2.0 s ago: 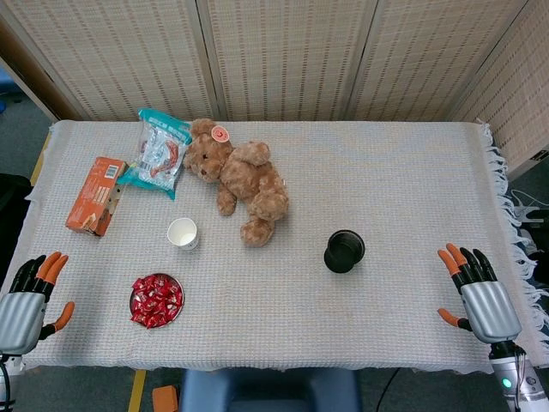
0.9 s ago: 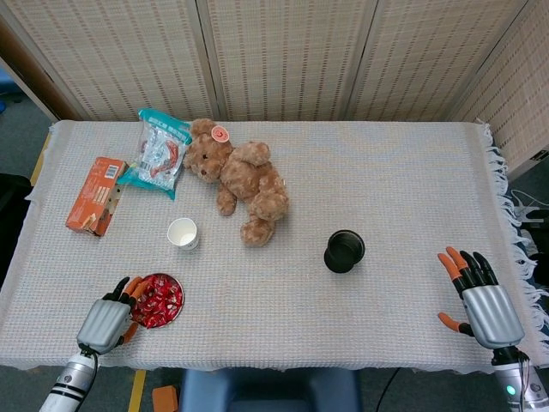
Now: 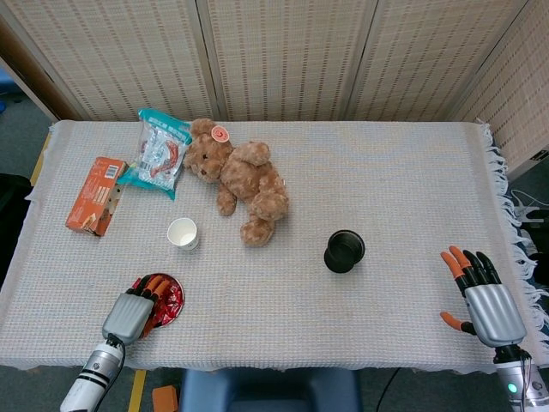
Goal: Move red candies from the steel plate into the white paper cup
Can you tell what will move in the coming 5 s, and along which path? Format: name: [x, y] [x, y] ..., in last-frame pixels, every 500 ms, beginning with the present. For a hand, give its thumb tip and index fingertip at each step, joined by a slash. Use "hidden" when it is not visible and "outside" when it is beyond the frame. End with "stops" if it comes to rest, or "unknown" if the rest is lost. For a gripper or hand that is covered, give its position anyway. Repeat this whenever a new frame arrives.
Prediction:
red wrapped candy: hidden hidden hidden hidden hidden hidden hidden [150, 285] [156, 259] [171, 230] [191, 230]
red wrapped candy: [155, 320] [158, 319] [160, 319] [162, 319] [163, 322] [157, 330] [150, 336] stops
red wrapped candy: [140, 287] [139, 287] [137, 288] [136, 290] [137, 290] [138, 290] hidden hidden [137, 299] [137, 299] hidden
left robot hand: [156, 319]/[168, 282] [156, 316]/[165, 288] [156, 316]/[162, 291] [157, 315]/[162, 294] [159, 314]/[163, 298] [160, 310]/[161, 297] [156, 304]/[157, 292] [152, 290]/[153, 280] [157, 264]/[160, 254] [172, 236]/[175, 225] [191, 234]/[195, 222]

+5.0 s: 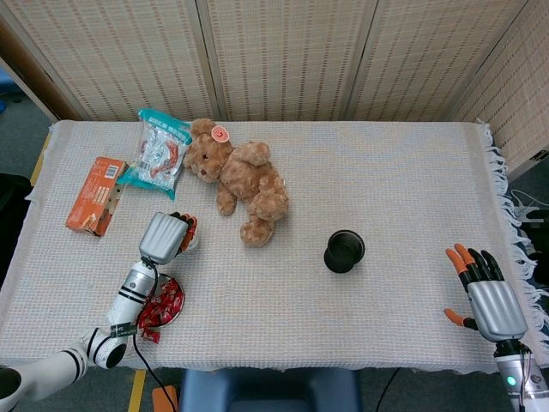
red wrapped candy: [190, 230] [193, 236] [198, 256] [199, 271] [199, 271] [199, 271] [199, 272] [196, 267] [184, 244] [179, 239] [185, 237]
left robot hand: [191, 233]/[195, 222] [192, 234]/[196, 222] [188, 232]/[193, 222] [186, 237]/[195, 219] [187, 268]/[199, 240] [188, 283]/[198, 262] [192, 279]/[200, 263] [191, 269]/[193, 258] [178, 248]/[178, 236] [171, 239]/[173, 223] [166, 253]/[173, 231]

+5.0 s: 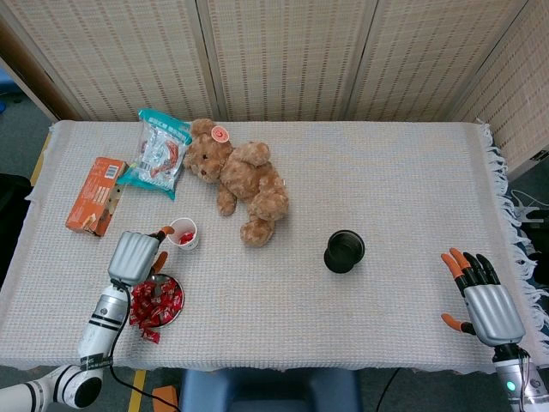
red wrapped candy: [168, 296] [168, 296] [168, 296] [168, 296] [168, 296] [168, 296] [167, 300] [167, 302] [165, 307] [162, 308] [159, 302]
left robot hand: [166, 253]/[173, 231] [145, 299]/[152, 266] [137, 317]/[146, 284] [140, 315]/[151, 286] [148, 317]/[158, 288] [156, 318]/[168, 282] [158, 318]/[169, 288] [159, 317]/[171, 292] [159, 316]/[167, 298] [157, 314]/[162, 301] [155, 308]/[158, 294]
right robot hand: [443, 315]/[442, 255] [437, 319]/[434, 259] stops

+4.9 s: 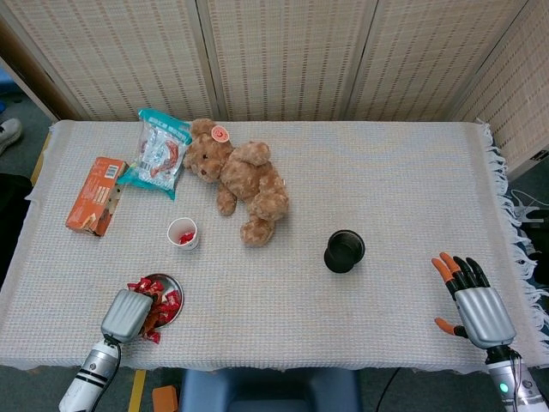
red wrapped candy: [160, 306] [155, 286] [168, 248] [180, 234] [188, 234] stops
left robot hand: [156, 312]/[160, 298] [151, 291]/[153, 276] [163, 256]/[164, 240] [175, 241]/[177, 226] [182, 240]/[184, 225] [182, 237]/[186, 222] [178, 235]/[182, 219] [182, 235]/[191, 210] [163, 279]/[175, 249] [146, 312]/[157, 277] [146, 313]/[158, 285]

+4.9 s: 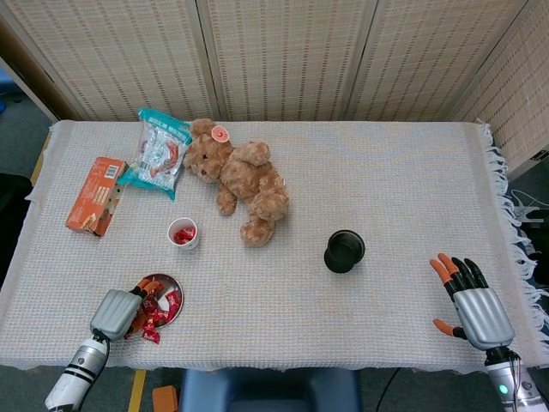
red wrapped candy: [155, 289] [155, 294] [153, 298] [149, 305] [145, 308] [142, 302] [146, 278] [164, 240] [181, 232] [185, 230] [185, 229]
left robot hand: [146, 313]/[159, 284] [147, 313]/[157, 289] [147, 313]/[156, 292] [147, 314]/[153, 298] [146, 314]/[151, 301] [142, 308]/[147, 292] [145, 286]/[150, 266] [163, 248]/[167, 228] [178, 240]/[183, 219] [184, 238]/[189, 218] [184, 237]/[190, 217]

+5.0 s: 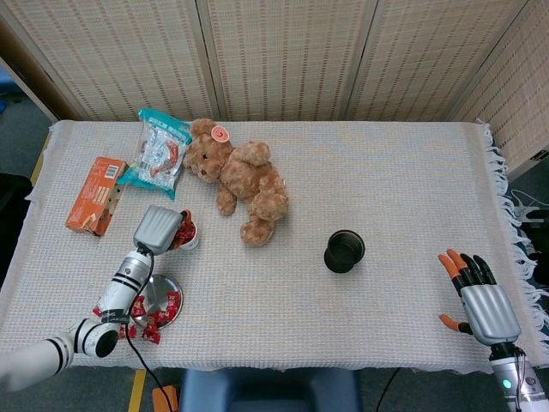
left robot hand: [184, 237]/[190, 217] [182, 237]/[190, 215] [180, 237]/[190, 212] [178, 237]/[190, 205] [175, 231]/[189, 197] [174, 229]/[186, 193] [140, 275]/[149, 234] [112, 307]/[119, 269] [97, 319]/[102, 290] [97, 318]/[102, 297] [100, 315]/[104, 298]
right robot hand: [440, 316]/[439, 256] [440, 316]/[439, 256] [440, 316]/[439, 256] [440, 316]/[439, 256] [440, 316]/[439, 256] [440, 317]/[438, 256] [432, 323]/[427, 263] [428, 326]/[422, 266] stops

